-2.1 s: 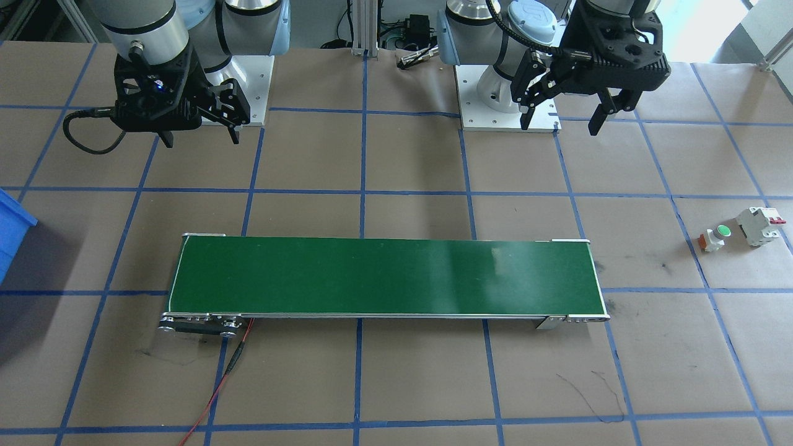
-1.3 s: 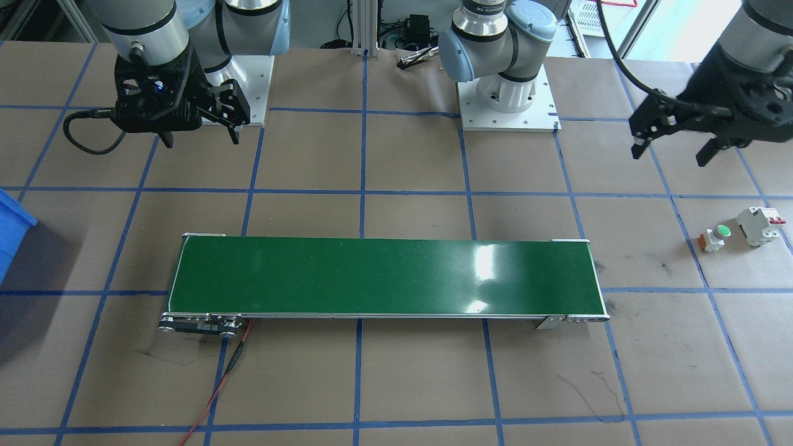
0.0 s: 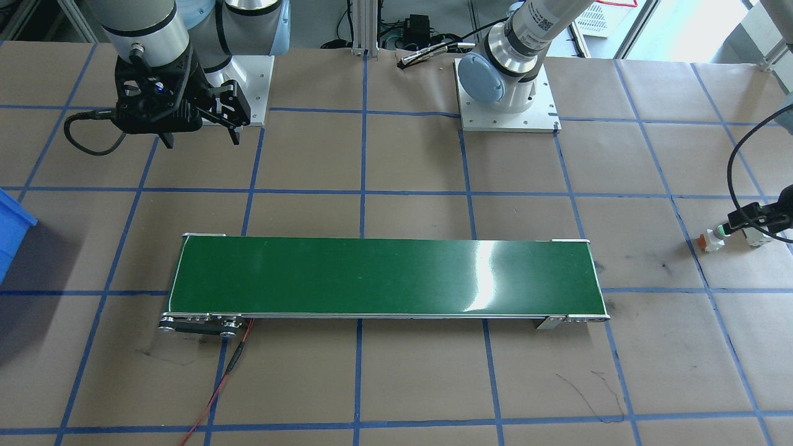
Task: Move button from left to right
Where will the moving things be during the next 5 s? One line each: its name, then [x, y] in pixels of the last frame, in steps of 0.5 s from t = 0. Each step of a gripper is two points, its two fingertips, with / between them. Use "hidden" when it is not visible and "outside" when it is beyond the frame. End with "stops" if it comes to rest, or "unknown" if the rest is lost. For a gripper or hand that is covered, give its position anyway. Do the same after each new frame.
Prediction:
green-capped push button: [714, 238] [714, 238] [714, 238] [714, 238] [714, 238] [716, 237] [713, 232] [702, 220] [669, 230] [627, 248] [601, 262]
right gripper: [725, 230]/[761, 237] [712, 229]/[749, 236] [699, 227]/[737, 236] [694, 229]/[730, 237] [695, 233]/[727, 240] [702, 233]/[728, 240] [704, 227]/[726, 234] [690, 214]/[717, 221] [658, 224]/[684, 230] [617, 243]/[640, 249] [591, 257]/[613, 263]

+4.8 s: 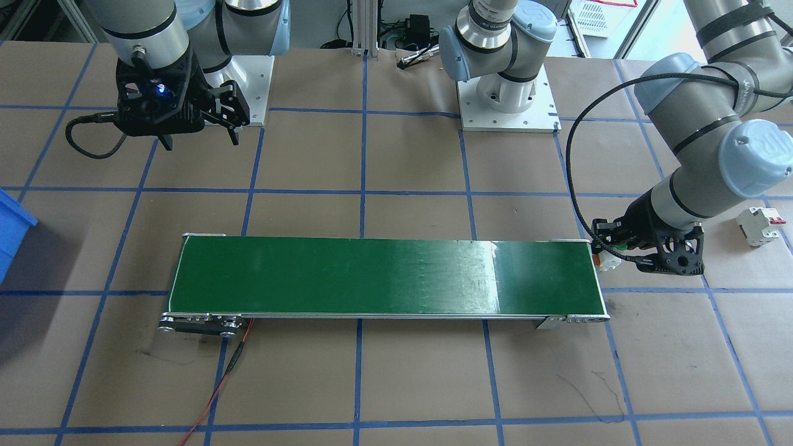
green-capped push button: [606, 258] [596, 266] [587, 269] [578, 272] [554, 270] [526, 270] [498, 270] [471, 270] [443, 270] [413, 269] [382, 269]
left gripper: [170, 150]/[237, 145] [170, 150]/[237, 145] [170, 150]/[237, 145] [170, 150]/[237, 145] [170, 150]/[237, 145] [171, 154]/[238, 149] [175, 166]/[241, 161] [197, 216]/[253, 211] [212, 250]/[259, 247] [220, 263]/[256, 262] [222, 265]/[254, 267]
right gripper: [596, 253]/[618, 259] [586, 261]/[608, 268] [577, 263]/[600, 270] [569, 265]/[591, 272] [540, 238]/[586, 244] [527, 214]/[580, 217] [518, 196]/[576, 196] stops

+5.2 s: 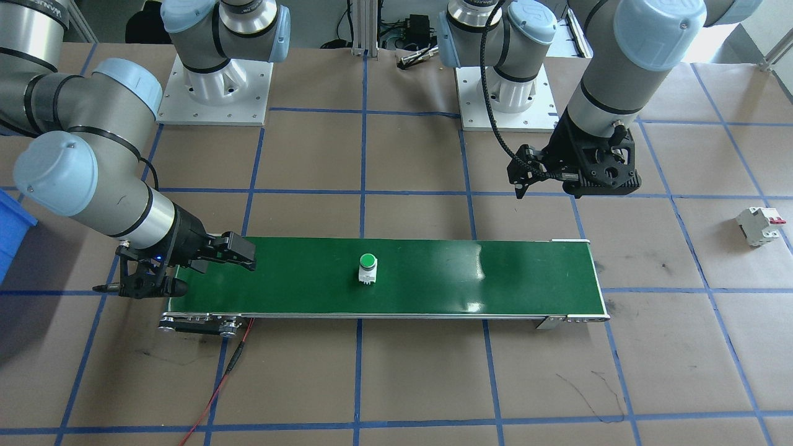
green-capped push button: [368, 269] [336, 269] [305, 269] [273, 270] [240, 274] [205, 279] [117, 265] hidden hidden hidden hidden
left gripper: [223, 266]/[253, 269] [244, 267]/[272, 271] [266, 267]/[291, 273] [260, 270]/[288, 272] [228, 274]/[257, 273] [191, 279]/[219, 275] [105, 265]/[131, 260] outside outside outside outside

